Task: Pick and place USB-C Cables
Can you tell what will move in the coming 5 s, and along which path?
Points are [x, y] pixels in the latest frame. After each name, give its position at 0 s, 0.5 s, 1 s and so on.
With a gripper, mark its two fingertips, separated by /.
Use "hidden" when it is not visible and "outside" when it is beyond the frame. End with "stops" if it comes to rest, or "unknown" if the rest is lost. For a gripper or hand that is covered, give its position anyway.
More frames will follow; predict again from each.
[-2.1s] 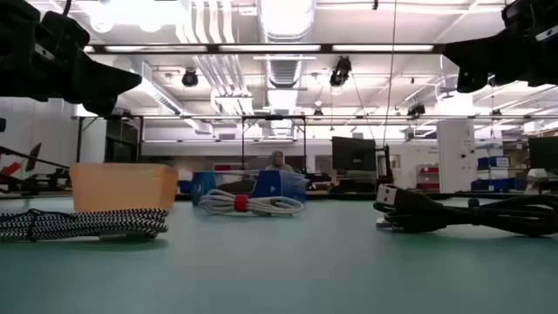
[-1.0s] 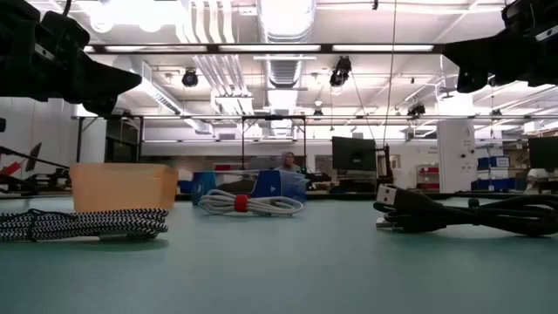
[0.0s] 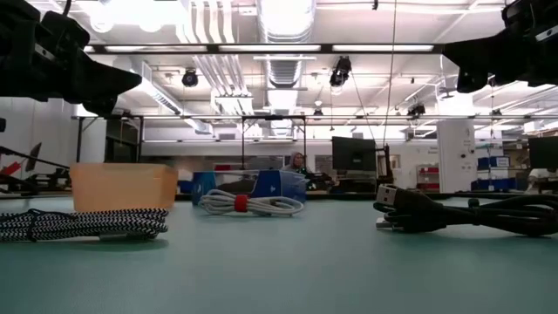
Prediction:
robot's left gripper: [139, 91]/[138, 91] [139, 91]/[138, 91] [139, 91]/[138, 91] [140, 79]/[140, 79] [124, 1]/[124, 0] outside outside outside outside [158, 9]/[158, 9] [197, 63]/[197, 63]
robot's right gripper: [439, 68]/[439, 68] [439, 68]/[439, 68] [437, 69]/[437, 69] [441, 29]/[441, 29] [422, 33]/[422, 33] [375, 32]/[375, 32] [393, 109]/[393, 109] [517, 142]/[517, 142] outside outside [546, 197]/outside

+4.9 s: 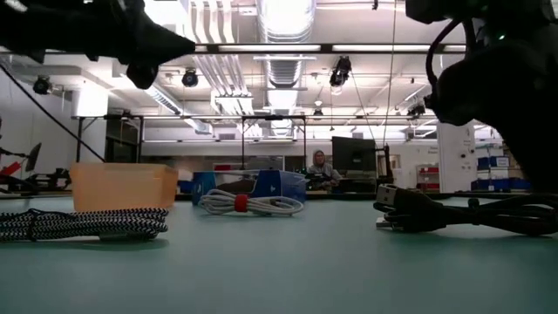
red coiled cable: hidden hidden hidden hidden [408, 128] [351, 127] [257, 124] [229, 109] [196, 91] [193, 96] [198, 91]
robot's left gripper: [194, 51]/[194, 51] [199, 63]/[199, 62] [195, 56]/[195, 55] [196, 50]/[196, 50] [208, 19]/[208, 18] outside outside outside outside [184, 62]/[184, 57] [188, 90]/[191, 84]
robot's right gripper: [544, 188]/outside outside outside [523, 177]/[523, 177] [411, 125]/[412, 126] [317, 100]/[317, 100] [251, 94]/[251, 94] [237, 79]/[237, 79] [207, 66]/[207, 66] [201, 67]/[202, 68] [199, 65]/[199, 65]

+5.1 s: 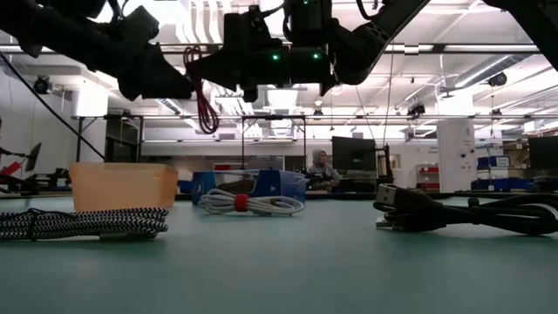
red coiled cable: [200, 90] [195, 89] [194, 85] [193, 87] [188, 97] [168, 103] [144, 107] [126, 113] [129, 128] [134, 148] [135, 153]
robot's left gripper: [190, 94]/[193, 88] [191, 84]/[190, 73] [198, 88]/[199, 80] [200, 89]/[200, 89] [195, 99]/[195, 98] [154, 113]/[155, 113] [128, 110]/[129, 110] [127, 118]/[128, 118] [128, 134]/[130, 134] [130, 154]/[133, 154] [136, 158]/[138, 158]
robot's right gripper: [198, 63]/[198, 64] [196, 59]/[196, 59] [195, 53]/[195, 54] [194, 54]/[196, 58] [219, 52]/[222, 61] [291, 48]/[289, 57] [354, 43]/[348, 53] [394, 47]/[385, 57] [406, 58]/[397, 67] stops

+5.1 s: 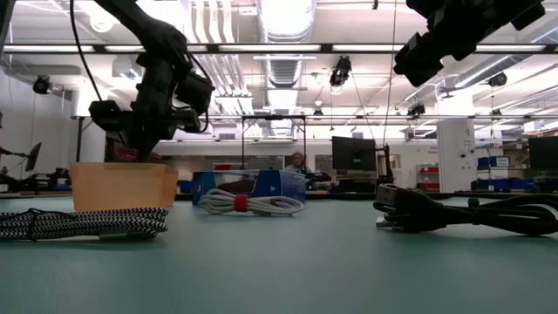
robot's left gripper: [136, 160]/[138, 160] [138, 162]/[141, 162] [134, 166]/[136, 166] [134, 173]/[136, 173] [131, 182]/[133, 182] [128, 187]/[131, 187] [124, 191]/[126, 191] [122, 190]/[130, 191] [139, 168]/[153, 166] [188, 100]/[198, 93] [252, 55]/[259, 40]

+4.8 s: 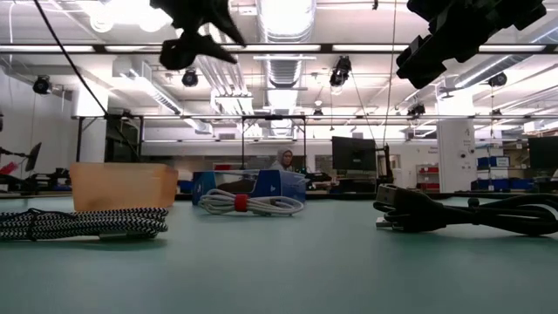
black-and-white braided cable: [80, 224] [80, 224] [80, 224] [80, 224] [80, 224] [80, 224] [81, 224] [85, 207] [97, 130] [125, 72] [145, 84]
robot's left gripper: [234, 59]/[242, 46] [294, 45]/[300, 28] [346, 50]/[353, 37] [310, 72]/[312, 54] [100, 170]/[80, 169] [50, 212]/[21, 218] [35, 228]/[16, 233] [18, 228]/[15, 229] [75, 130]/[74, 129] [144, 87]/[146, 86] [150, 93]/[152, 92]
robot's right gripper: [411, 63]/[401, 71] [411, 63]/[401, 71] [400, 40]/[390, 49] [400, 35]/[391, 44] [401, 37]/[391, 46] [401, 38]/[392, 47] [401, 38]/[392, 48] [402, 39]/[392, 49] [404, 42]/[394, 52] [405, 45]/[396, 54] [409, 50]/[399, 59]

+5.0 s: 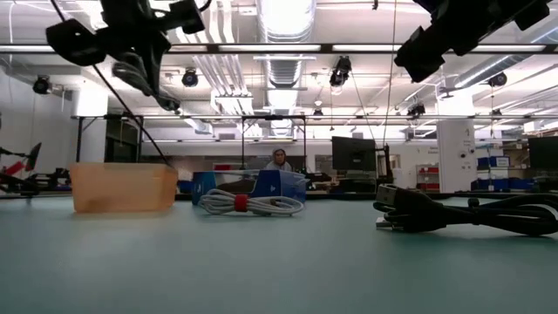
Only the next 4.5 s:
black-and-white braided cable: [145, 84] [152, 100] [153, 125] [147, 147] [136, 155] [133, 165] [131, 174] [129, 183] [126, 189] [123, 196]
robot's left gripper: [150, 93]/[152, 92] [153, 111]/[155, 110] [153, 132]/[155, 132] [151, 151]/[153, 151] [137, 163]/[138, 163] [141, 172]/[143, 172] [142, 178]/[143, 178] [138, 188]/[140, 188] [135, 190]/[142, 191] [142, 181]/[150, 182]
robot's right gripper: [409, 50]/[399, 59] [414, 58]/[403, 66] [414, 58]/[403, 66] [417, 63]/[407, 71] stops

